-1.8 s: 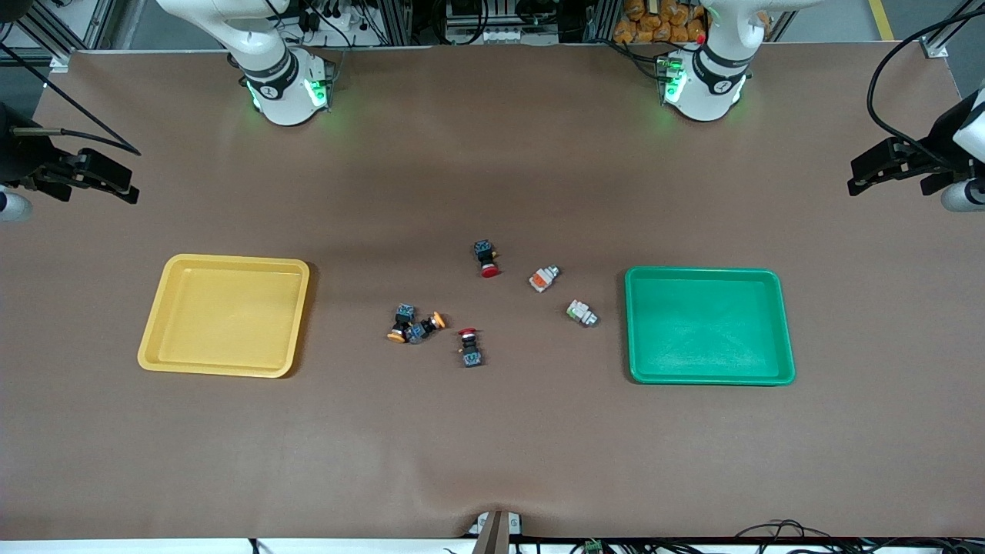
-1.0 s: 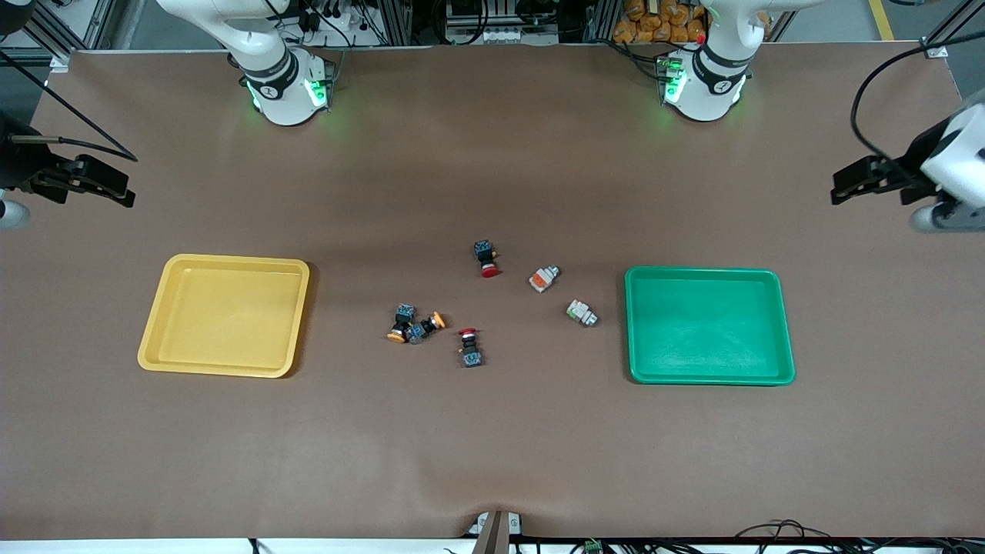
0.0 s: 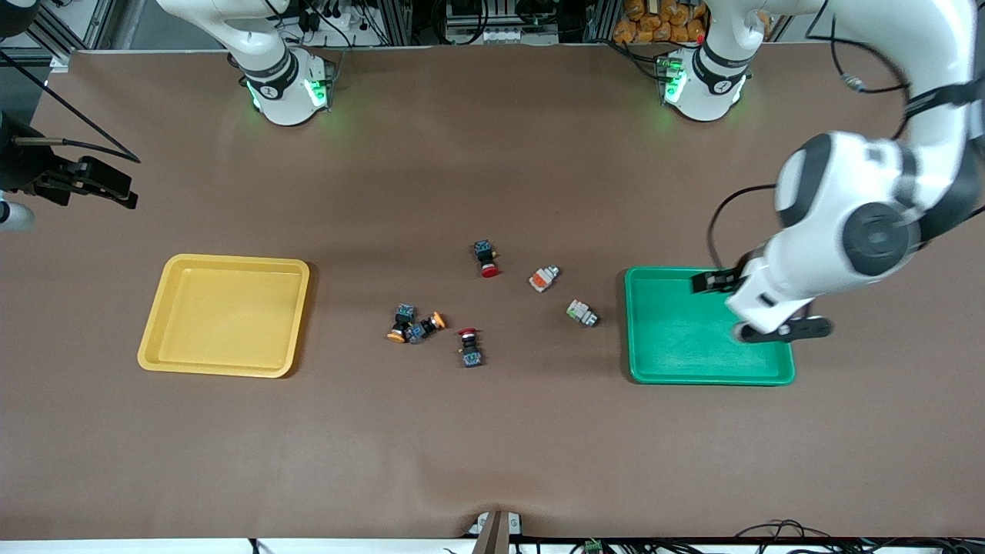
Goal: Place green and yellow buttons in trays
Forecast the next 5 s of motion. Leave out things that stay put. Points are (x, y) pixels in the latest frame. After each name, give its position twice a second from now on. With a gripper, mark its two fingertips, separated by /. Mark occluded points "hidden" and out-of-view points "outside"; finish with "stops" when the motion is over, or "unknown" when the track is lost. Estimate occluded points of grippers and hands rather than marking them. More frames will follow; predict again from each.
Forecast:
white and green button: (582, 312) (582, 312) hidden hidden hidden hidden hidden hidden hidden hidden (666, 336)
robot's left gripper: (702, 290)/(753, 285) (615, 316)/(659, 304) (573, 325)/(611, 306) (562, 327)/(595, 305) (567, 321)/(592, 304) (576, 320)/(589, 312) (620, 328)/(634, 322) (661, 332)/(676, 327) (644, 333)/(685, 321) (625, 330)/(667, 320) (590, 318)/(631, 308)
robot's right gripper: (71, 200)/(133, 202) (75, 199)/(137, 201) (73, 205)/(133, 209) (166, 243)/(219, 241) (204, 281)/(253, 277) (267, 312)/(314, 305) (267, 322)/(314, 315) (278, 324)/(322, 320) (307, 313)/(345, 332) (369, 311)/(396, 343) (412, 309)/(432, 344)

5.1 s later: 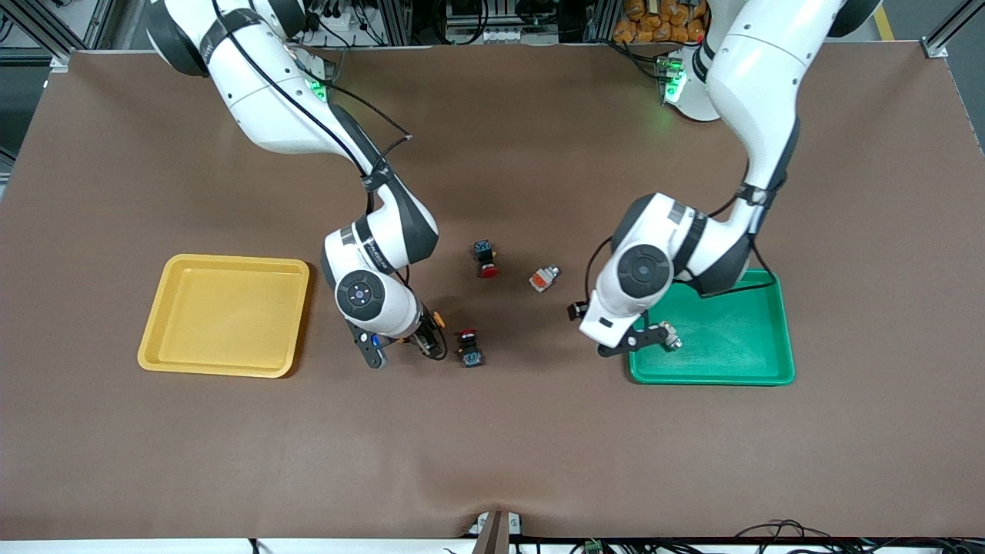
white button with orange block: (543, 279) (543, 279) hidden hidden hidden hidden (660, 311) (696, 315) (735, 321) stops
yellow-capped black button: (426, 326) (426, 326) (426, 326) (360, 327) (294, 327) (236, 326) (238, 314) hidden hidden hidden (239, 308)
robot's left gripper: (583, 315)/(623, 303) (547, 307)/(583, 287) (532, 303)/(564, 280) (528, 290)/(559, 266) (532, 288)/(562, 264) (542, 294)/(563, 276) (599, 307)/(624, 293) (696, 323)/(726, 315) (726, 329)/(764, 323) (724, 334)/(768, 329) (736, 348)/(782, 343)
robot's right gripper: (415, 308)/(434, 343) (420, 309)/(440, 342) (424, 322)/(432, 335) (412, 326)/(419, 339) (332, 332)/(343, 343) (228, 322)/(241, 328) (193, 306)/(223, 316) (240, 314)/(281, 327) (319, 327)/(360, 333) (369, 327)/(409, 330) (383, 324)/(419, 327)

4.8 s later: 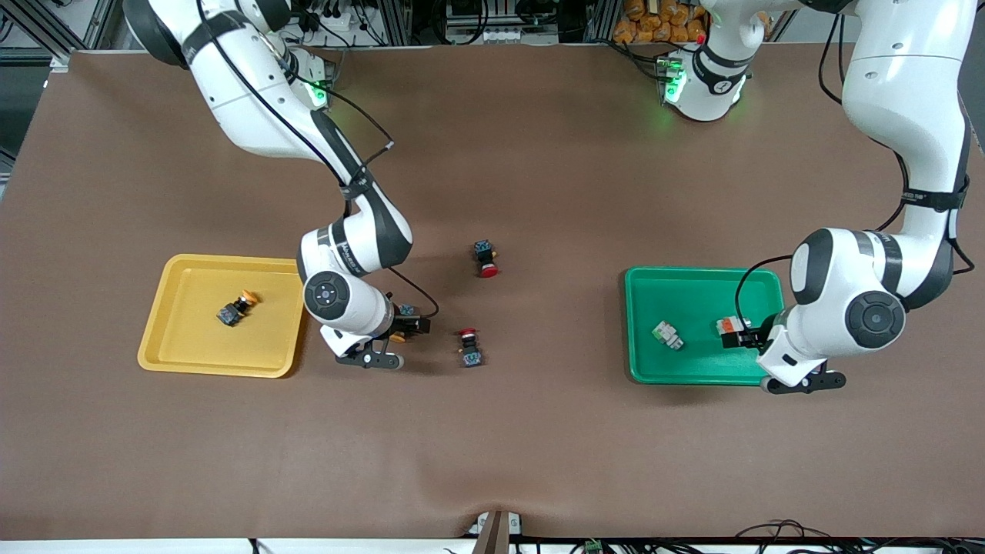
yellow-capped black button: (402, 323) (352, 320) (302, 316) (242, 312) (188, 314) (188, 328) stops
robot's left gripper: (732, 344)/(777, 338) (749, 342)/(799, 338) (756, 305)/(814, 303) (769, 240)/(834, 240) (793, 169)/(863, 171) (831, 157)/(901, 161) (863, 158)/(934, 163) stops
robot's right gripper: (381, 325)/(420, 328) (391, 327)/(409, 329) (349, 330)/(363, 333) (225, 313)/(240, 315) (174, 309)/(202, 310) (153, 316)/(196, 312) (124, 271)/(176, 262) (77, 208)/(136, 205) (59, 181)/(122, 180) stops

